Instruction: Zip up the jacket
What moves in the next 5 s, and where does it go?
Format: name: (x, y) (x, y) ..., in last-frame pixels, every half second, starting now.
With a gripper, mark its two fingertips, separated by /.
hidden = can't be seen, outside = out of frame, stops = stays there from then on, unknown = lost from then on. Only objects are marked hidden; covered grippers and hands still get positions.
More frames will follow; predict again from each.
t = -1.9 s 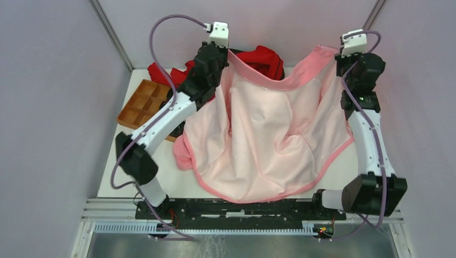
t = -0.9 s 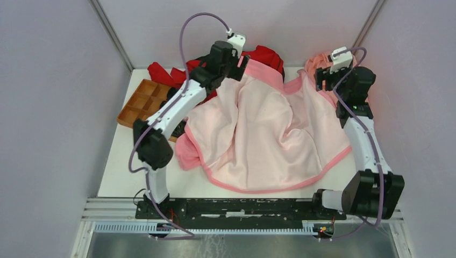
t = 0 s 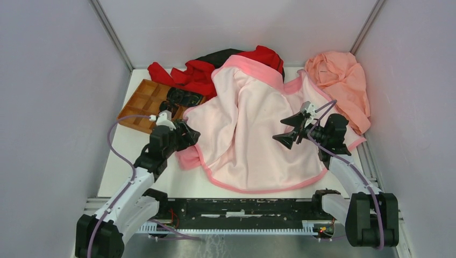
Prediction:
pink jacket: (266, 132) (266, 132) (266, 132) (266, 131) (271, 137) stops
robot's left gripper: (185, 138)/(198, 133) (185, 134)/(192, 129) (190, 130)/(190, 130) (203, 119)/(203, 119) (256, 175)/(256, 175) (269, 187)/(269, 187) (266, 189)/(266, 189) (267, 188)/(267, 188) (266, 187)/(266, 187) (271, 183)/(271, 183) (263, 172)/(269, 183)
robot's right gripper: (273, 135)/(281, 121) (273, 136)/(280, 122) (273, 137)/(279, 122) (275, 135)/(282, 121) (288, 124)/(301, 114) (287, 125)/(298, 115) (254, 88)/(262, 72) (234, 109)/(238, 97) (243, 93)/(243, 93) (277, 84)/(285, 80) (312, 96)/(327, 87)

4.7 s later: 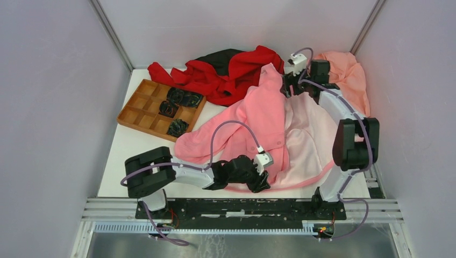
pink jacket: (273, 139) (273, 139) (273, 139) (273, 139) (272, 139) (269, 140) (264, 141) stops
robot's left gripper: (267, 180)/(270, 186) (253, 167)/(260, 181) (240, 164)/(250, 177) (239, 165)/(249, 178) (239, 164)/(248, 177) (238, 165)/(248, 177) (239, 165)/(249, 177) (240, 165)/(250, 177) (241, 164)/(251, 176) (245, 165)/(255, 175) (243, 162)/(253, 171)
robot's right gripper: (282, 90)/(294, 83) (329, 117)/(344, 109) (344, 142)/(362, 142) (345, 143)/(359, 151) (349, 141)/(351, 142) (329, 127)/(329, 126) (306, 163)/(306, 162) (306, 177)/(304, 163) (301, 143)/(305, 127) (300, 110)/(316, 101) (300, 113)/(306, 109)

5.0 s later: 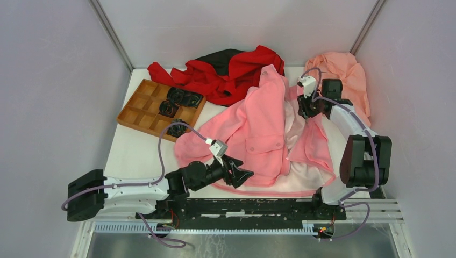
robot's left gripper: (244, 162)/(253, 171) (241, 162)/(250, 171) (240, 162)/(249, 170) (247, 158)/(258, 166) (264, 146)/(273, 147) (274, 137)/(286, 133) (281, 132)/(296, 125) (281, 127)/(293, 119) (291, 123)/(300, 115) (292, 127)/(298, 122) (297, 123)/(297, 123)
robot's right gripper: (300, 113)/(306, 109) (303, 112)/(303, 112) (293, 118)/(293, 118) (284, 137)/(287, 134) (289, 127)/(294, 117) (297, 126)/(306, 116) (311, 117)/(327, 112) (314, 115)/(330, 111) (314, 116)/(330, 112) (314, 116)/(329, 112) (310, 117)/(326, 111)

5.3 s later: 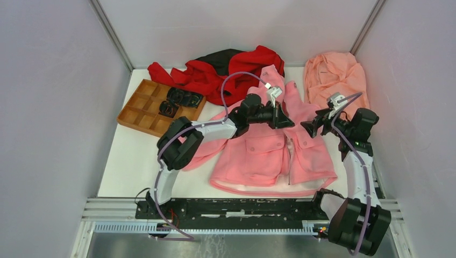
robot's left gripper: (295, 125)/(295, 125) (291, 130)/(291, 130) (292, 127)/(292, 127) (293, 119)/(293, 119) (294, 114)/(294, 114) (295, 111)/(295, 111) stops
robot's right gripper: (302, 122)/(316, 112) (298, 129)/(307, 109) (293, 139)/(298, 116) (289, 153)/(290, 138) (282, 156)/(283, 146) (282, 149)/(284, 141) (276, 144)/(279, 139) (277, 140)/(278, 138) (276, 141)/(278, 139) (276, 139)/(279, 137) (276, 135)/(279, 133)

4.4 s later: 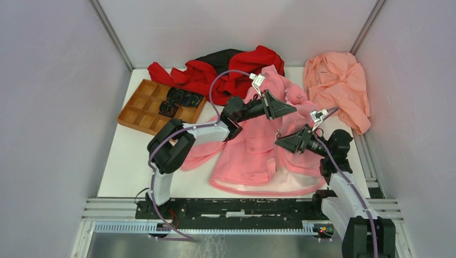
robot's right gripper: (276, 140)/(279, 138) (276, 137)/(279, 135) (276, 135)/(278, 132) (276, 136)/(277, 134) (276, 138)/(277, 137) (275, 138)/(276, 136) (275, 137)/(276, 135) (274, 136)/(275, 135) (275, 135)/(275, 135) (271, 138)/(271, 138) (269, 140)/(269, 140)

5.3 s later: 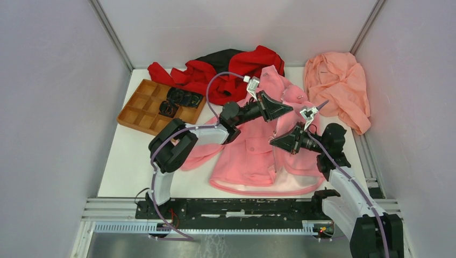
robot's right gripper: (270, 142)/(270, 142) (268, 145)/(268, 145) (271, 145)/(271, 145) (271, 148)/(271, 148) (272, 146)/(272, 146) (271, 144)/(271, 144) (271, 143)/(273, 135) (270, 145)/(274, 127) (269, 137)/(272, 126) (268, 134)/(269, 131) (268, 135)/(268, 135)

